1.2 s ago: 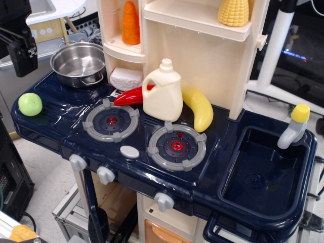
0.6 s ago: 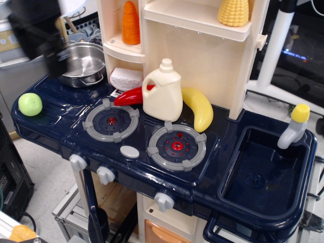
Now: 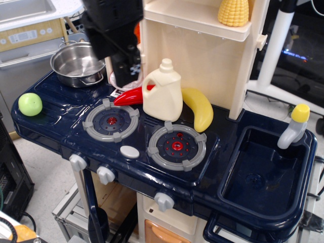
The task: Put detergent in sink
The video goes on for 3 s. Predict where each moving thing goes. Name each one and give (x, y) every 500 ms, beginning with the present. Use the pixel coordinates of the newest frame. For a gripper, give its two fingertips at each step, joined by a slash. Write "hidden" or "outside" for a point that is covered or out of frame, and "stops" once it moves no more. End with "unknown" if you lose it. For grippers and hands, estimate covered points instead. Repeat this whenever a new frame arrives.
cream detergent bottle: (163, 93) (163, 93) (167, 95) (177, 95) (202, 117) (232, 145) (249, 161)
yellow toy banana: (199, 105) (199, 105) (199, 105) (210, 107) (211, 106) (207, 105) (206, 104)
black robot gripper: (129, 85)/(127, 66) (150, 82)/(147, 64) (166, 97)/(163, 76) (179, 110)/(175, 86) (198, 119)/(211, 108) (219, 128)/(253, 132) (231, 133)/(278, 147)

